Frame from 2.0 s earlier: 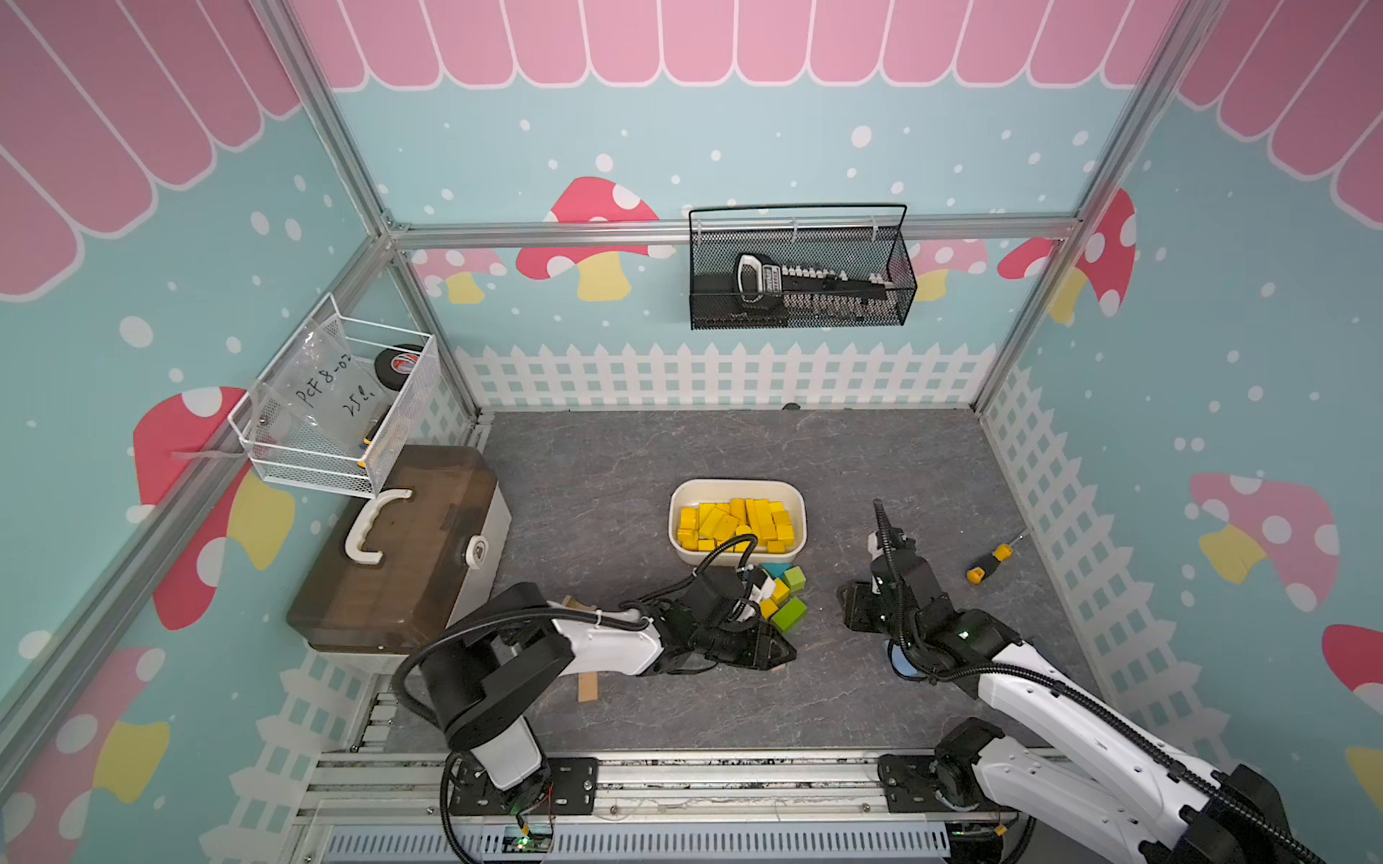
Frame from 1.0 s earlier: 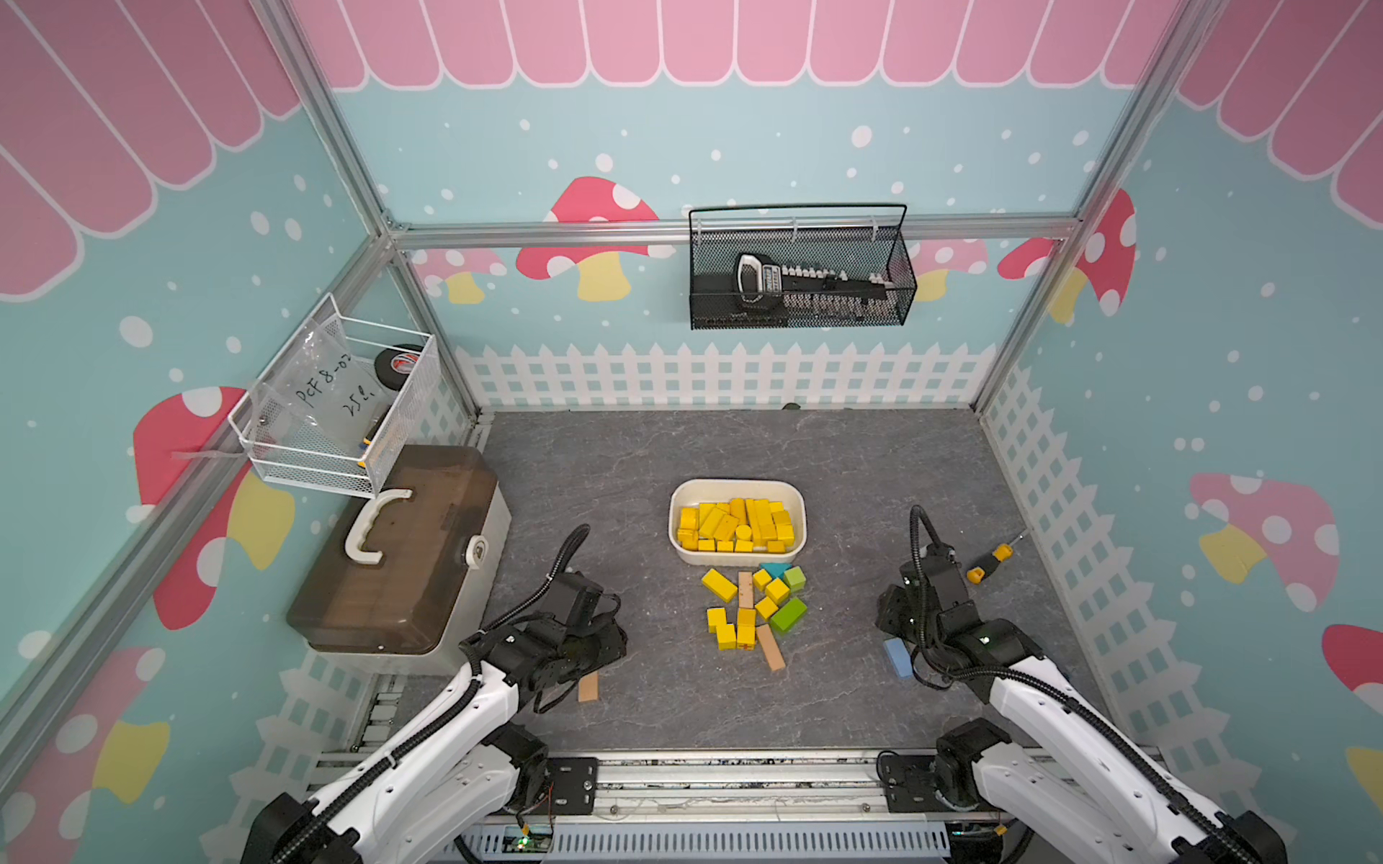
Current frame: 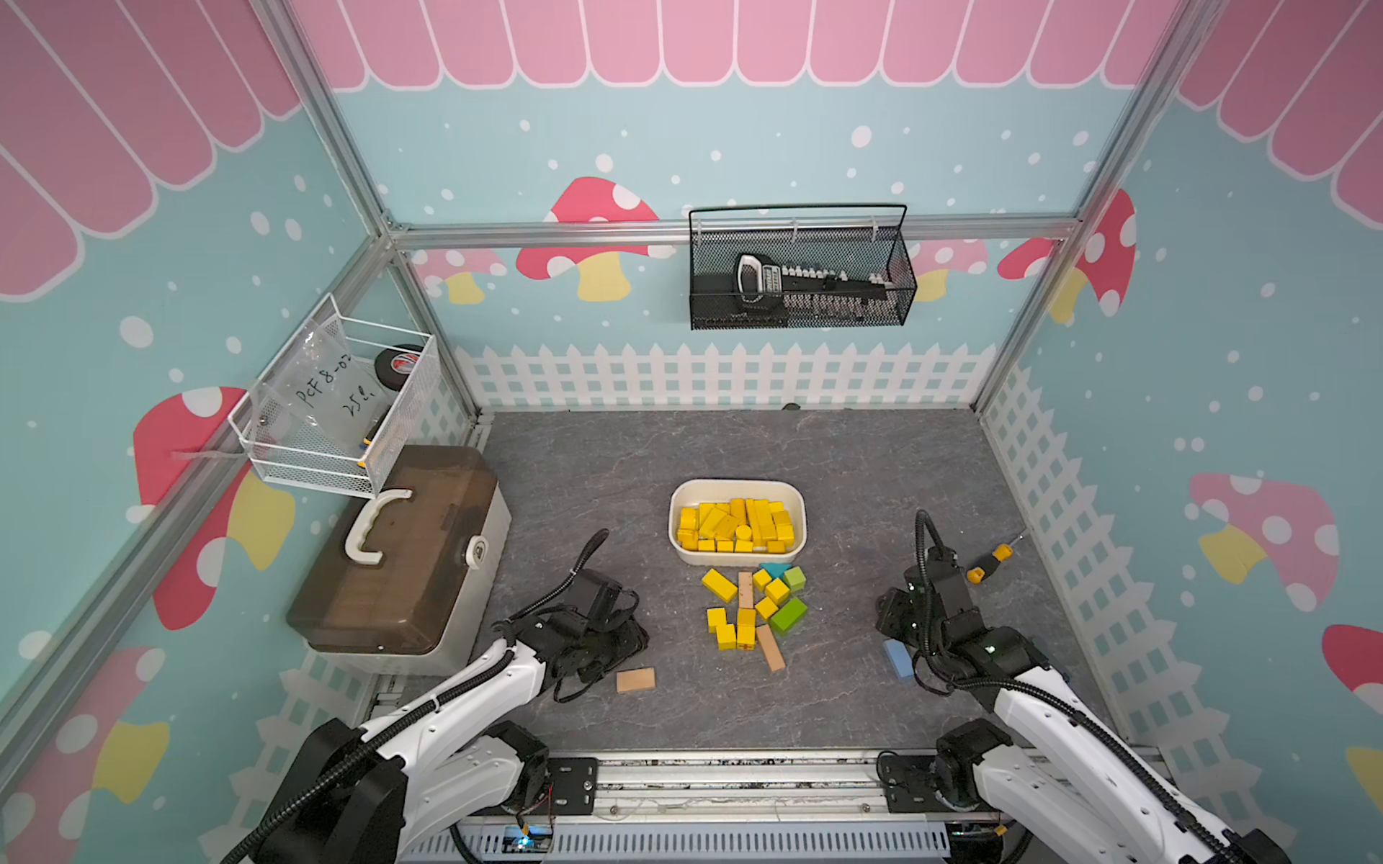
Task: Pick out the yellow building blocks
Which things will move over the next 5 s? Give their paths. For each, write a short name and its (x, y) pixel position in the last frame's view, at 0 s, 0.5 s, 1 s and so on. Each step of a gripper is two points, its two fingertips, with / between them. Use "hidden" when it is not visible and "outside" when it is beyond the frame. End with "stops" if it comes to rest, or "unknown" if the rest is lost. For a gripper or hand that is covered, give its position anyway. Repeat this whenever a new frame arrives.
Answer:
tan wooden arch block: hidden (581, 611) (608, 609) (634, 606) (657, 605) stops
robot's left gripper: (619, 656)/(646, 637) (550, 638)/(576, 612) (562, 614)/(584, 593) (648, 597)/(666, 586) (665, 583)/(695, 577) (700, 607)/(729, 609) (701, 615)/(728, 620) (688, 616)/(715, 622) (696, 612)/(718, 617) (702, 611)/(717, 615) (703, 604)/(717, 607)

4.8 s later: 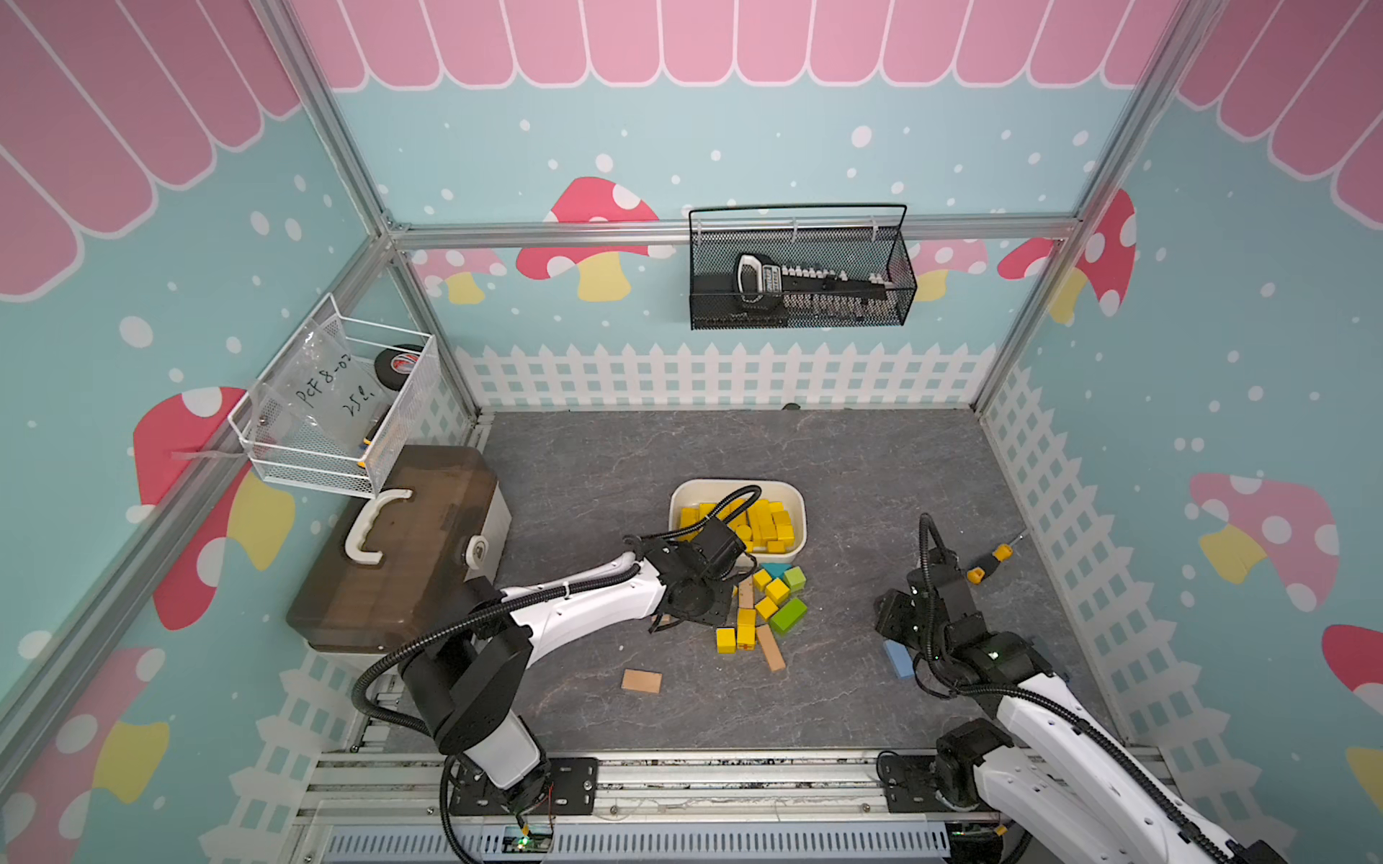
robot's left gripper: (704, 606)/(718, 609) (708, 566)/(723, 569) (704, 522)/(718, 523) (697, 504)/(711, 505) (699, 495)/(712, 496) (694, 494)/(713, 495) (691, 491)/(714, 493) (699, 525)/(724, 530) (695, 618)/(720, 626) (711, 644)/(737, 649) (714, 634)/(737, 639)

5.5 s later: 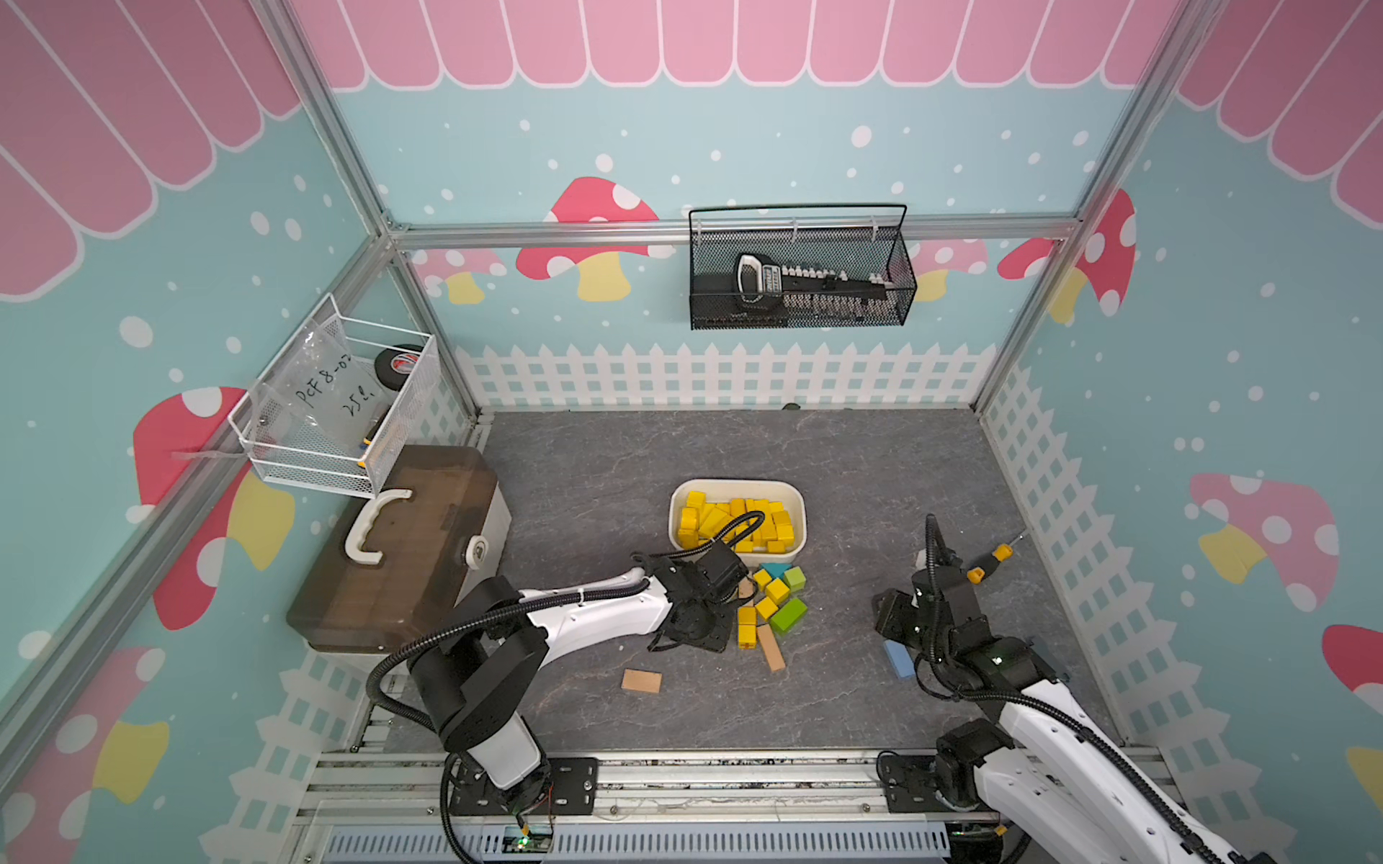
robot's left gripper: (700, 632)/(723, 638) (704, 632)/(720, 636) (701, 587)/(717, 590) (697, 511)/(713, 512) (708, 499)/(723, 500) (702, 490)/(725, 491) (702, 498)/(727, 500) (710, 552)/(736, 557) (719, 603)/(747, 611) (732, 607)/(759, 615) (731, 610)/(756, 619)

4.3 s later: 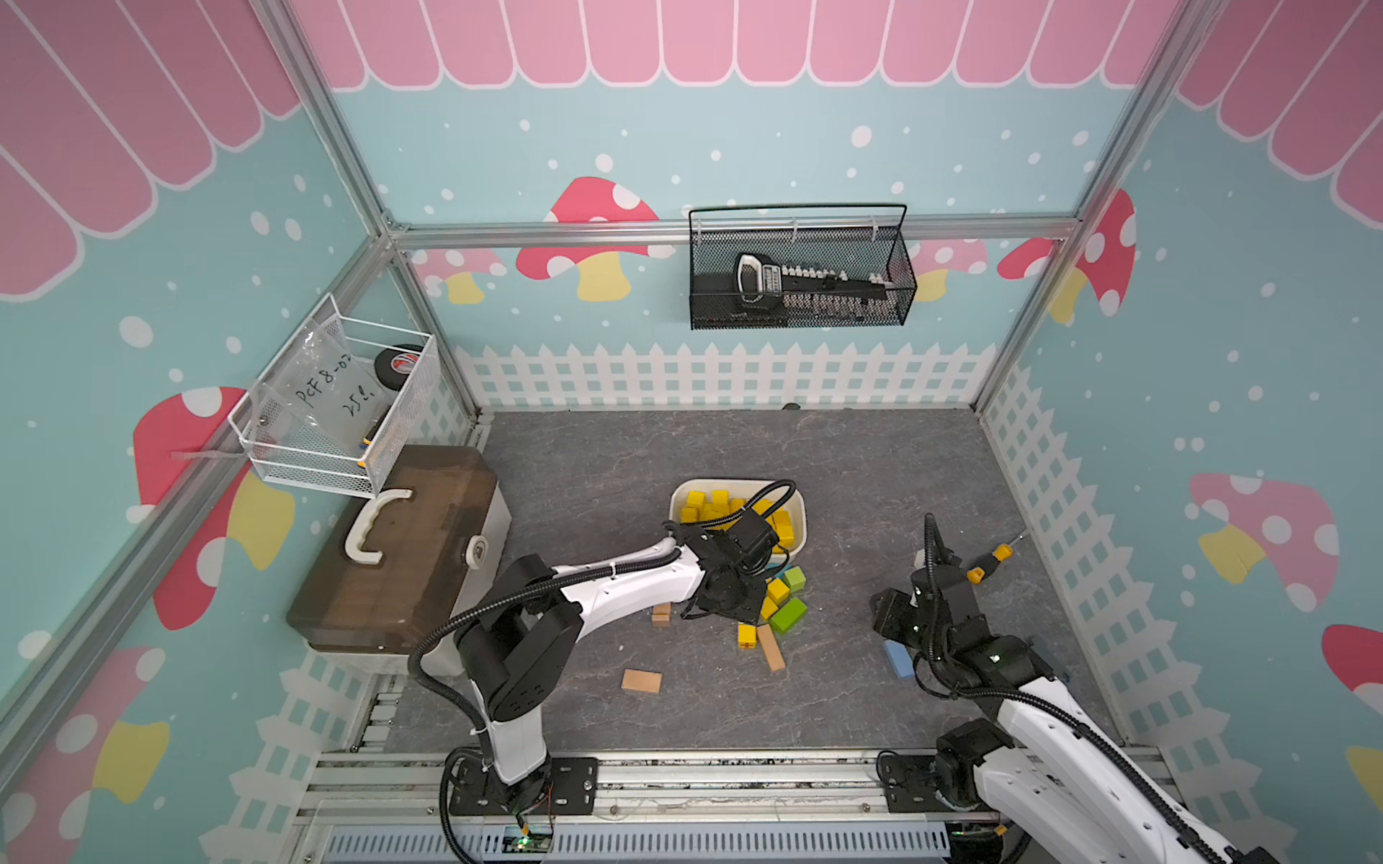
robot's left gripper: (730, 604)/(758, 612) (731, 609)/(758, 618) (728, 611)/(748, 618) (727, 605)/(742, 611) (721, 581)/(736, 585) (729, 510)/(746, 514) (741, 499)/(757, 503) (764, 495)/(781, 497) (770, 498)/(786, 499) stops

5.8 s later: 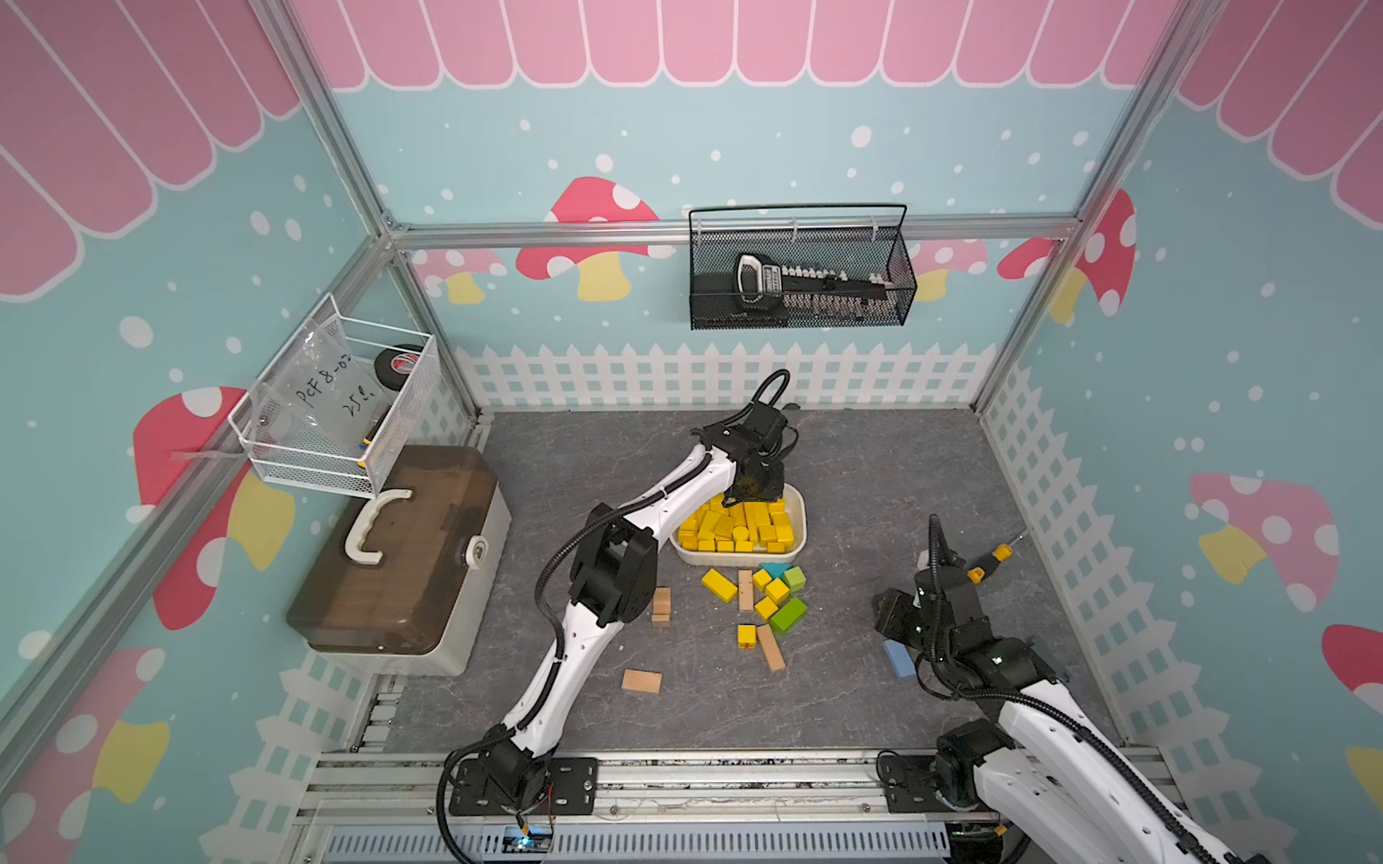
robot's left gripper: (759, 493)/(774, 494) (758, 482)/(777, 484) (744, 482)/(762, 486) (721, 459)/(738, 460) (714, 456)/(731, 457) stops
robot's right gripper: (875, 600)/(901, 610) (862, 601)/(889, 610) (785, 596)/(811, 592) (760, 586)/(782, 579) (760, 587)/(781, 581) (765, 592)/(783, 587) (767, 590)/(778, 587) (767, 583)/(779, 579) (766, 529)/(779, 527) (776, 533)/(788, 532) (778, 534)/(791, 532)

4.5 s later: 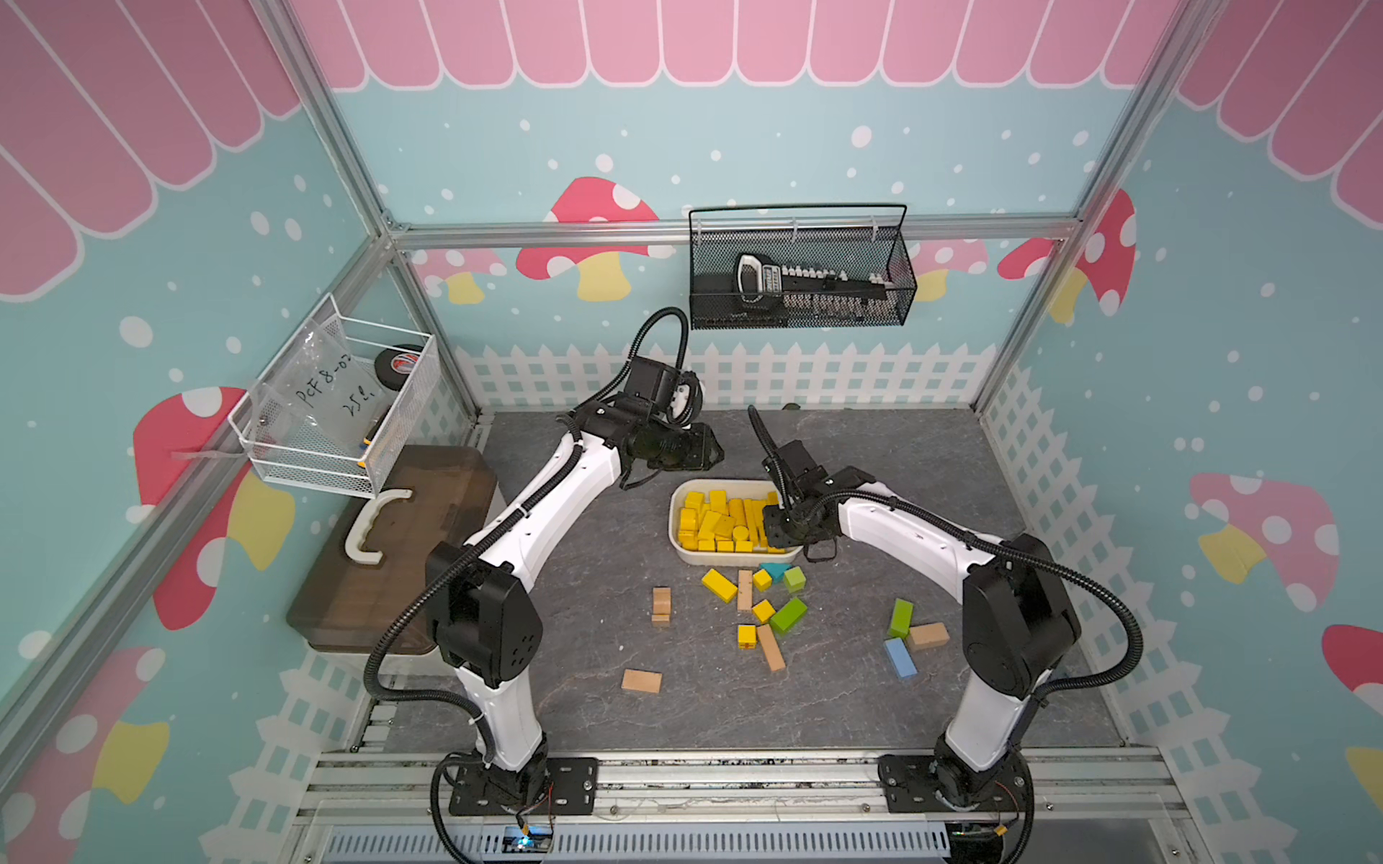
robot's right gripper: (776, 533)/(788, 532) (778, 534)/(791, 532) (775, 535)/(793, 533) (777, 535)/(797, 533) (767, 587)/(787, 583) (753, 605)/(773, 599) stops

